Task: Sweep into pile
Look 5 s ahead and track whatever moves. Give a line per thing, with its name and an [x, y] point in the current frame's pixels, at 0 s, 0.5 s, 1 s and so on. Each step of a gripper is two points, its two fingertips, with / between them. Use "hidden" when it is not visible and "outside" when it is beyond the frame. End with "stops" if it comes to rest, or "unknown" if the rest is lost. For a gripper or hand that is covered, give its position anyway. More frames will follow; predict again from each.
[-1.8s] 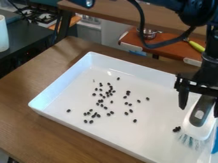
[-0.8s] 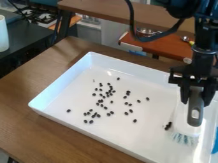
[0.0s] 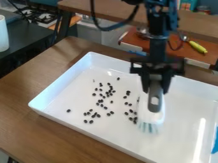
white scrub brush with gray handle: [152, 101] [122, 96] [96, 87] [82, 78] [126, 82] [151, 106] [151, 126] [130, 119] [103, 109] [76, 100] [87, 85]
black beans: [108, 103] [101, 103] [93, 102] [88, 102] [88, 102] [88, 102] [88, 102] [87, 102] [83, 102] [71, 100] [66, 101]
black robot gripper: [146, 93]/[165, 94] [115, 85]/[132, 86] [86, 76]/[103, 77] [69, 64]/[87, 65] [115, 70]/[135, 69] [141, 93]/[163, 94] [141, 113]/[162, 116] [119, 108]/[138, 111] [91, 99]/[108, 102] [64, 90]/[79, 93] [74, 71]/[91, 74]

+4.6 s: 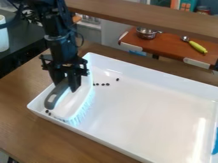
white scrub brush with gray handle: [71, 99] [91, 81] [115, 67] [124, 80] [127, 83] [117, 79] [102, 74] [91, 79] [83, 86] [77, 90] [75, 92]
black beans: [69, 100] [66, 101] [64, 101] [64, 101] [64, 101] [64, 101] [63, 101] [62, 101] [61, 102] [60, 104] [59, 105]
black robot gripper: [59, 88]/[74, 92] [78, 67]/[95, 69] [105, 53]/[122, 51] [114, 70]/[131, 67] [120, 74]/[136, 71] [111, 70]/[125, 66] [95, 67]/[109, 62] [84, 72]/[99, 66] [74, 79]/[89, 72] [65, 83]/[80, 76] [60, 84]/[76, 76]

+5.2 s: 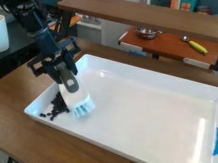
white scrub brush with gray handle: [75, 92] [102, 89] [144, 97] [172, 115] [192, 134] [204, 149] [207, 152] [157, 135] [89, 108] [74, 85] [122, 86]
black robot gripper: [60, 84]/[76, 75] [89, 81]/[105, 73] [131, 88]/[150, 82] [161, 103]/[183, 99] [183, 120]/[207, 119] [195, 135]/[216, 134] [199, 137]/[217, 137] [149, 119]/[171, 122] [82, 96]/[100, 99] [61, 71]/[80, 74] [111, 75]/[130, 75]

